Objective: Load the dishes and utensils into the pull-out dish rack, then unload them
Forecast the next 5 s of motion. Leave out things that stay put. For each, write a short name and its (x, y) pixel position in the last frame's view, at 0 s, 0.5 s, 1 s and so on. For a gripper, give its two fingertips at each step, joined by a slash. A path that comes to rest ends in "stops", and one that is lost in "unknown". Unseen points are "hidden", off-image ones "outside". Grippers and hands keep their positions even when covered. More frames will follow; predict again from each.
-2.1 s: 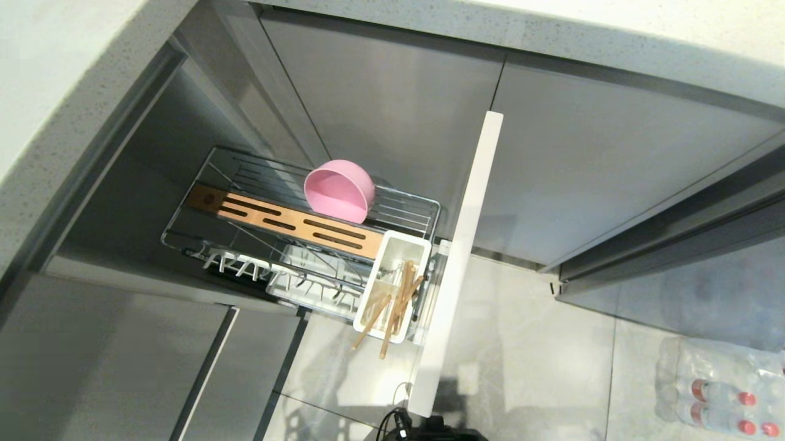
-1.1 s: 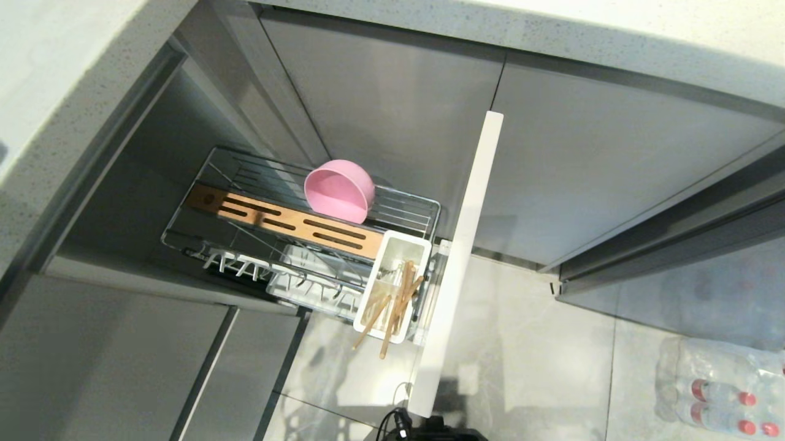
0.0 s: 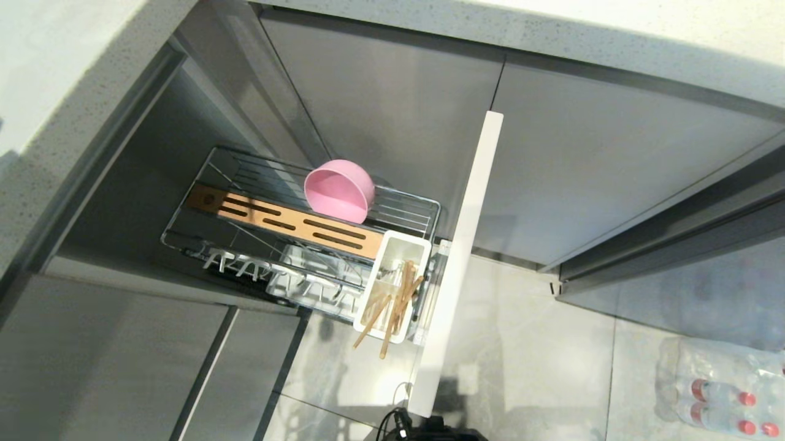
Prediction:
metal spoon: hidden hidden hidden (204, 273) (233, 308) (274, 318) (308, 310) (330, 303) (352, 297) (364, 289) (369, 279)
robot's left gripper: outside outside (76, 133)/(76, 133) (233, 224)/(234, 224) (281, 279)/(282, 279) (311, 306)/(313, 306) (340, 292)/(342, 292) (363, 285)/(365, 285) (377, 280)/(379, 280) (383, 275)/(385, 275) (389, 269)/(391, 269)

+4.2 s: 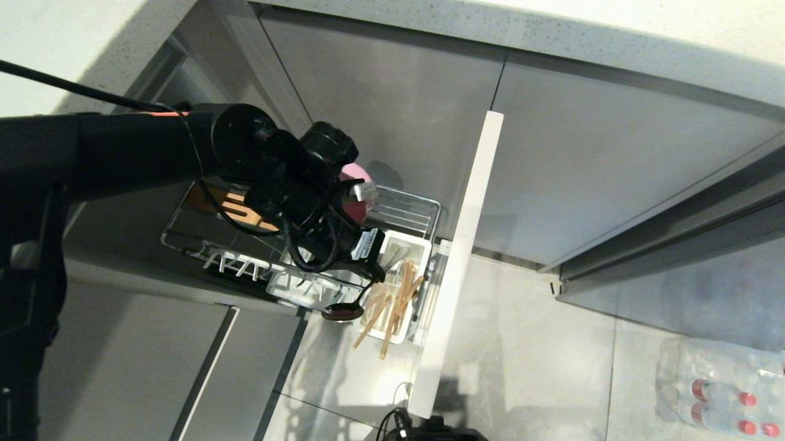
metal spoon: (361, 294) (366, 285) (370, 278) (372, 278) (379, 278) (373, 263) (370, 265) (372, 269) stops
pull-out wire dish rack: (325, 246) (325, 246) (325, 246) (325, 246) (321, 246) (303, 240) (300, 239) (305, 241) stops
robot's left gripper: (380, 278)/(382, 278) (386, 273)/(387, 273) (390, 270)/(392, 270) (391, 269)/(392, 269) (385, 266)/(396, 266) (372, 261)/(407, 261) (370, 256)/(417, 253) (360, 244)/(413, 240) (341, 222)/(399, 214) (327, 191)/(350, 184) (250, 112)/(251, 111)

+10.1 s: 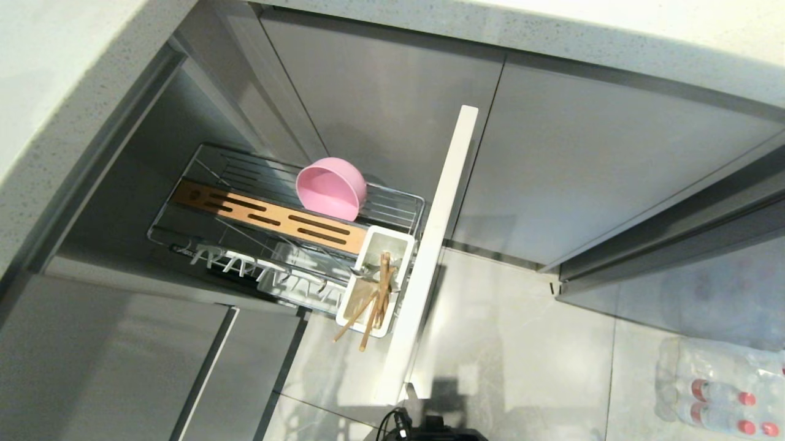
pink plate: hidden hidden hidden hidden hidden (113, 83) (160, 105) (231, 154) (257, 176) (266, 184) (272, 193)
robot's left gripper: outside outside outside outside outside outside outside (206, 57)/(206, 54) (225, 84)/(225, 82) (231, 111)/(231, 109) (233, 120)/(233, 118)

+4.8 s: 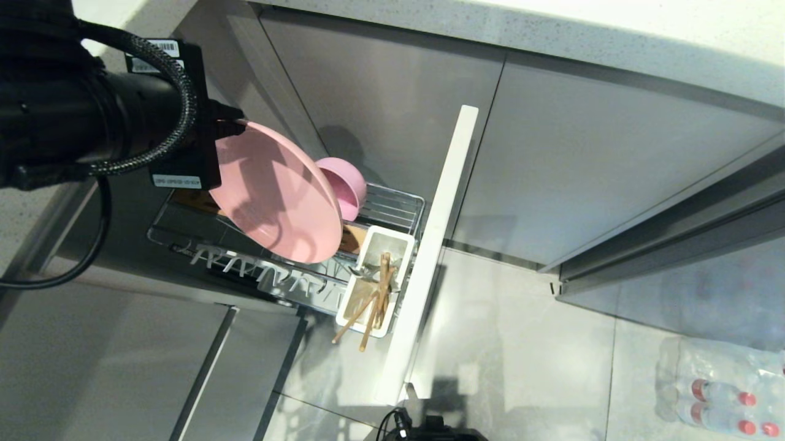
pink plate: (271, 191) (272, 195) (274, 200) (275, 205) (276, 212) (275, 211) (278, 212) (284, 220) (286, 227) (288, 234) (292, 240)
robot's left gripper: (236, 114)/(236, 112) (233, 130)/(233, 128) (234, 134)/(234, 132) (231, 140)/(231, 138) (231, 147)/(230, 145) (227, 147)/(227, 146) (231, 152)/(231, 151) (239, 164)/(239, 162) (244, 176)/(244, 174) (249, 190)/(249, 189) (256, 209)/(256, 208)

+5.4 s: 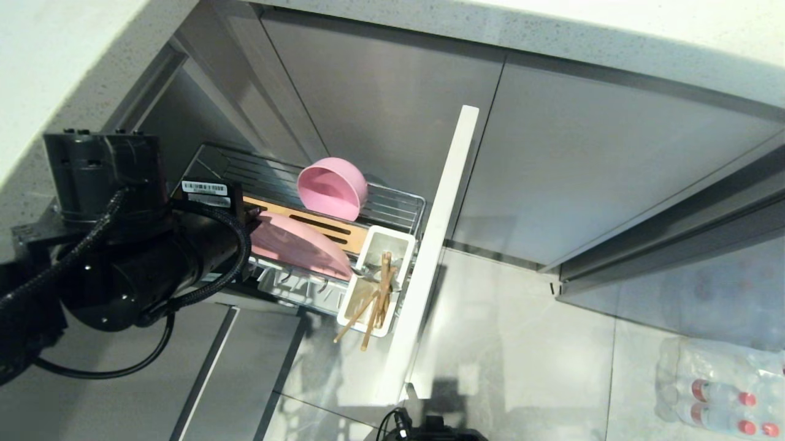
robot's left gripper: (256, 212)/(256, 210) (258, 217)/(258, 215) (259, 219)/(260, 217) (259, 236)/(260, 198) (257, 242)/(258, 181) (243, 224)/(244, 147) (197, 182)/(193, 96) (44, 30)/(42, 27) outside stops

